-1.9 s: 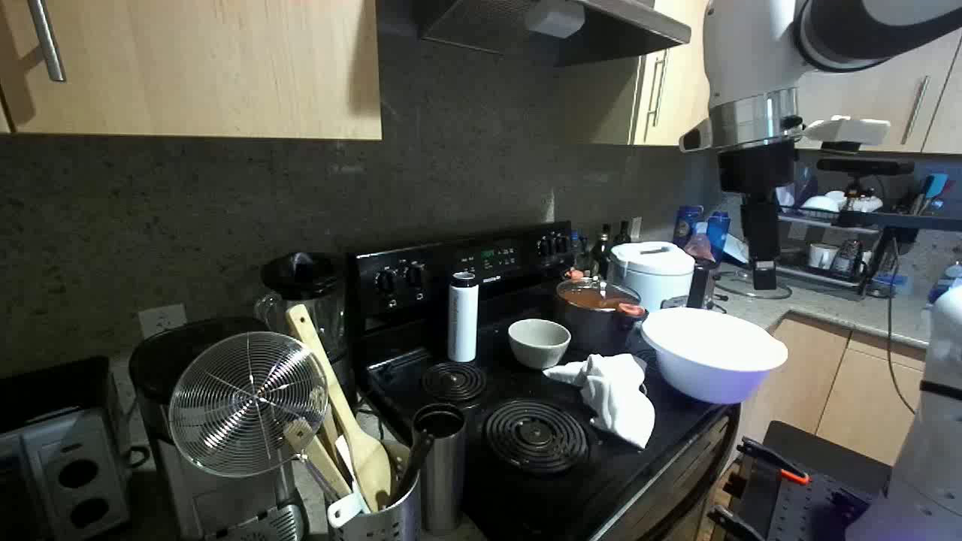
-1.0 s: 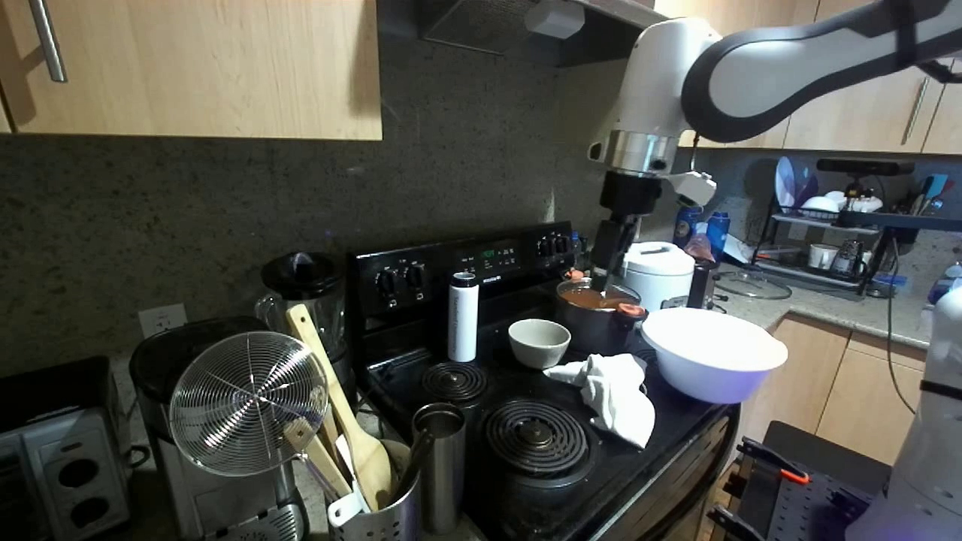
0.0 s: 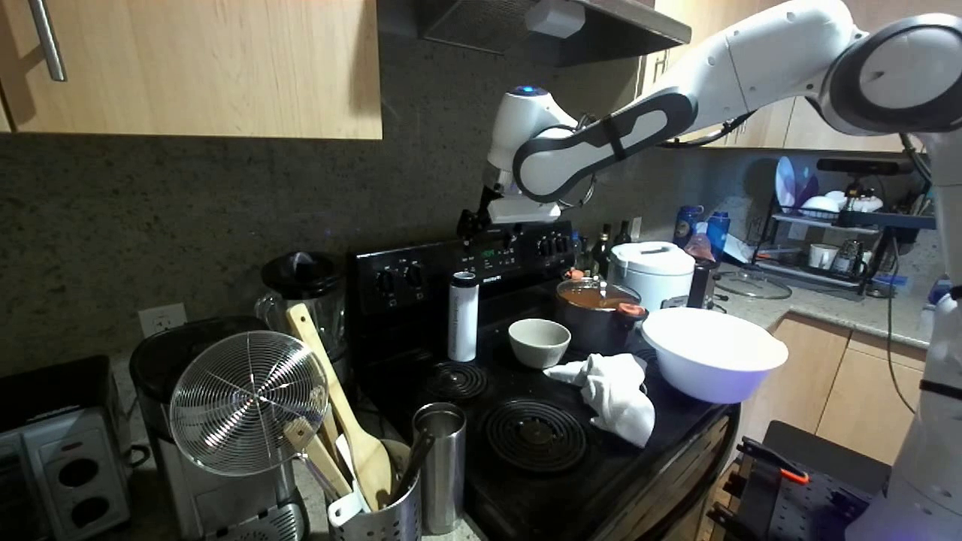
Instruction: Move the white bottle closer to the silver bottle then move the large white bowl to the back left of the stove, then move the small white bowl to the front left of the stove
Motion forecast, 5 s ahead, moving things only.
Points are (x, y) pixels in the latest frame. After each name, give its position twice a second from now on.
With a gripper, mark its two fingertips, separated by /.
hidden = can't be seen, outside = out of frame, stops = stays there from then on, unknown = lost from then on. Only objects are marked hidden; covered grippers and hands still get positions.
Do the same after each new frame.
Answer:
white bottle with black cap: (463, 317) (463, 317) (463, 317) (463, 317) (466, 316) (464, 315) (454, 307) (440, 286) (418, 296) (398, 338) (389, 373)
gripper: (504, 248)/(470, 251) (495, 259)/(459, 260) (501, 268)/(466, 268) (503, 280)/(468, 280) (497, 285)/(472, 285) (486, 287)/(481, 287) (481, 285)/(477, 285) (468, 249)/(463, 250) (446, 245)/(441, 247) (419, 285)/(414, 288) (409, 316)/(405, 320)

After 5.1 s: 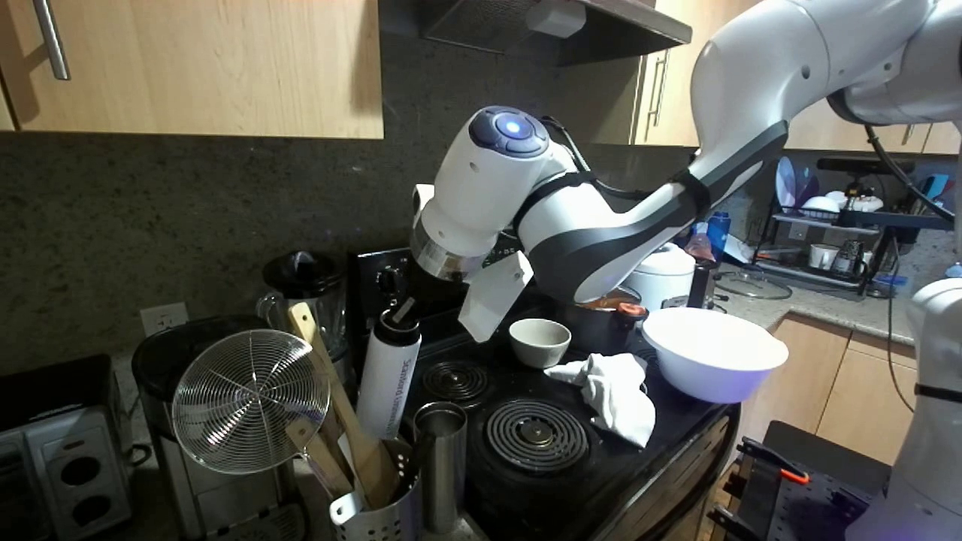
white bottle with black cap: (388, 377) (382, 393) (370, 385) (370, 391) (371, 397) (374, 408) (378, 419) (381, 424) (383, 428) (385, 434) (385, 438)
gripper: (408, 320)/(404, 324) (403, 337)/(399, 342) (393, 325)/(389, 329) (391, 326)/(386, 330) (388, 347)/(383, 351) (391, 357)/(386, 361) (394, 365)/(389, 369) (397, 369)/(392, 373) (398, 371)/(393, 375) (398, 381)/(394, 385) (398, 382)/(393, 387)

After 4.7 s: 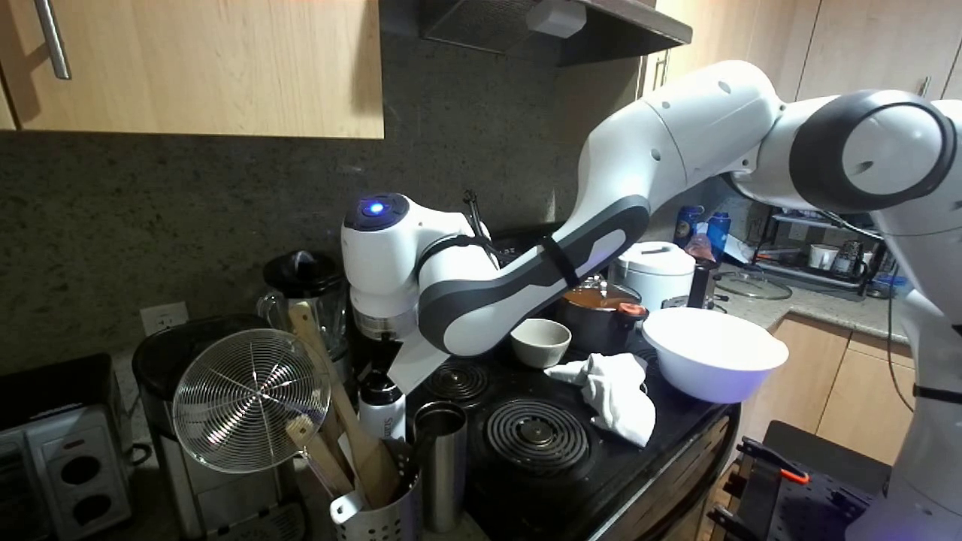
gripper: (398, 382)/(394, 386) (403, 378)/(388, 391) (413, 365)/(377, 396) (409, 353)/(369, 386) (403, 326)/(360, 354) (438, 272)/(398, 290) (526, 249)/(490, 263) (592, 256)/(556, 269) (645, 274)/(608, 286) (653, 294)/(617, 303) (659, 321)/(624, 332)

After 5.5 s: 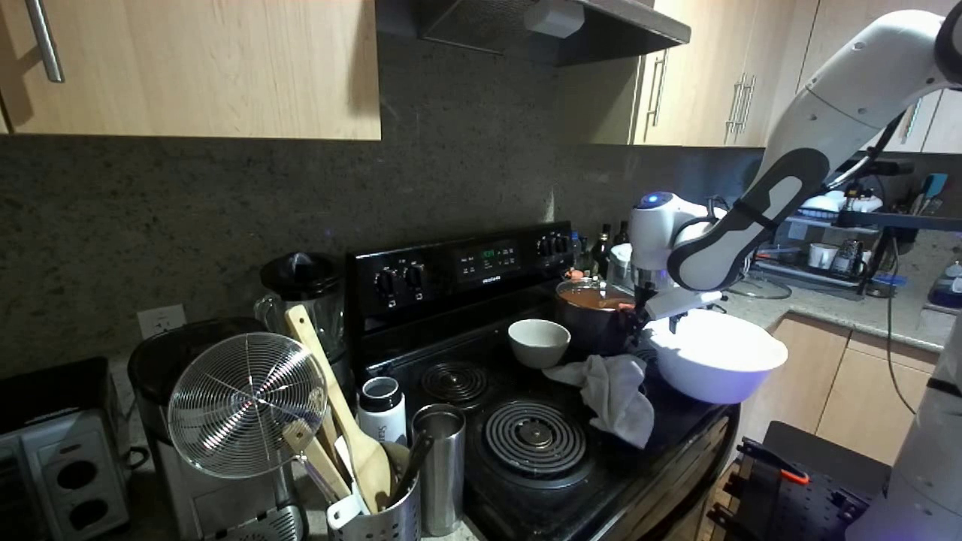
large white bowl: (714, 355) (720, 356) (724, 353) (720, 334) (705, 312) (621, 266) (541, 263) (482, 276) (457, 290) (455, 306) (458, 323)
gripper: (671, 332)/(636, 343) (682, 347)/(652, 358) (674, 355)/(664, 359) (665, 350)/(663, 351) (650, 314)/(648, 316) (572, 271)/(569, 273) (499, 272)/(497, 274) (446, 294)/(444, 296) (432, 317)/(431, 320) (436, 331)/(435, 333) (442, 344)/(441, 347)

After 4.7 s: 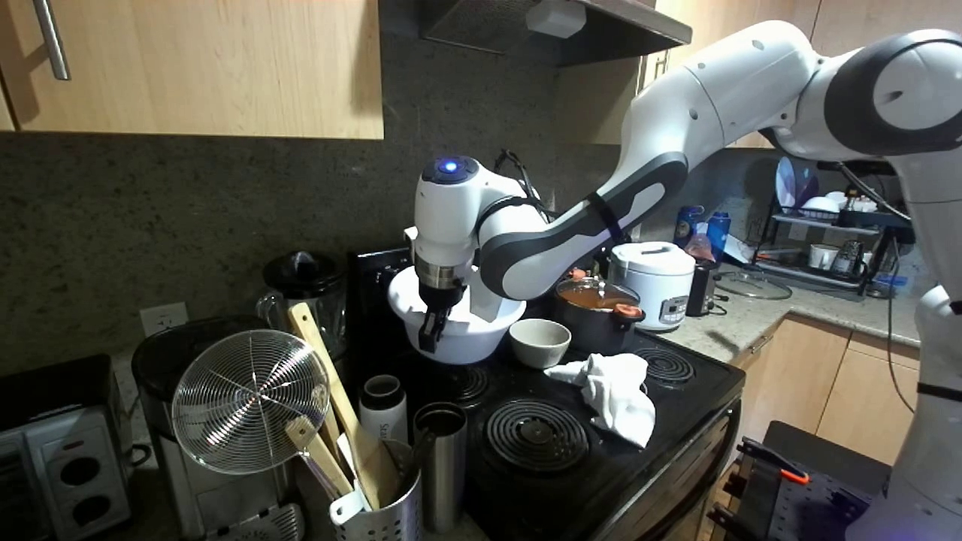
large white bowl: (455, 313) (460, 328) (462, 342) stops
gripper: (438, 336)/(437, 339) (444, 348)/(443, 351) (446, 363)/(445, 366) (450, 366)/(447, 372) (445, 346)/(432, 369) (440, 303)/(416, 325) (490, 262)/(461, 276) (554, 265)/(530, 280) (572, 282)/(556, 302) (568, 287)/(553, 307) (566, 309)/(552, 331)

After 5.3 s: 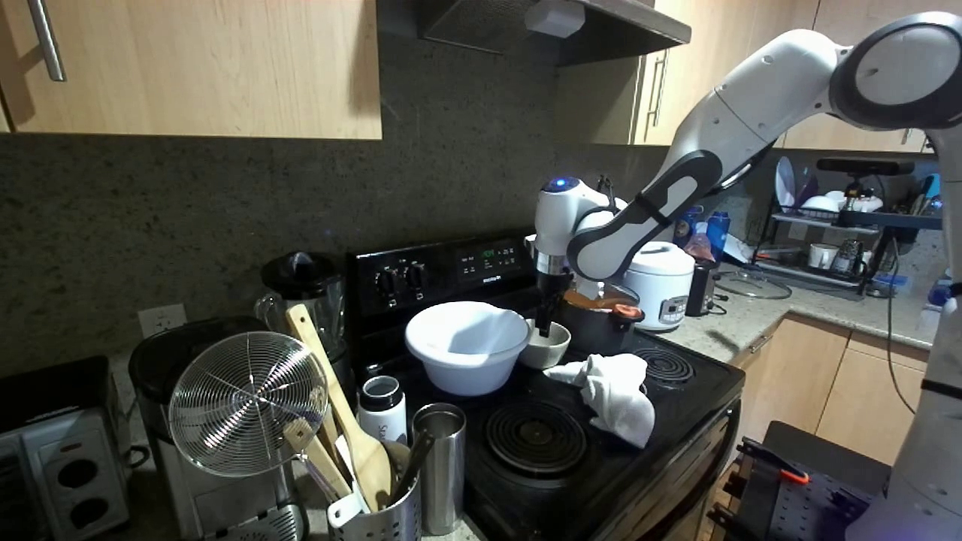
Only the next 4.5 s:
small white bowl: (540, 343) (540, 343) (542, 343) (548, 343) (556, 343) (549, 336) (550, 330) (549, 326) (552, 334) (560, 361)
gripper: (556, 310)/(545, 334) (554, 328)/(545, 352) (562, 339)/(555, 358) (555, 352)/(552, 358) (548, 353)/(547, 355) (541, 345)/(540, 347) (539, 341)/(538, 344) (551, 334)/(550, 336) (546, 343)/(545, 346) (562, 375)/(562, 378)

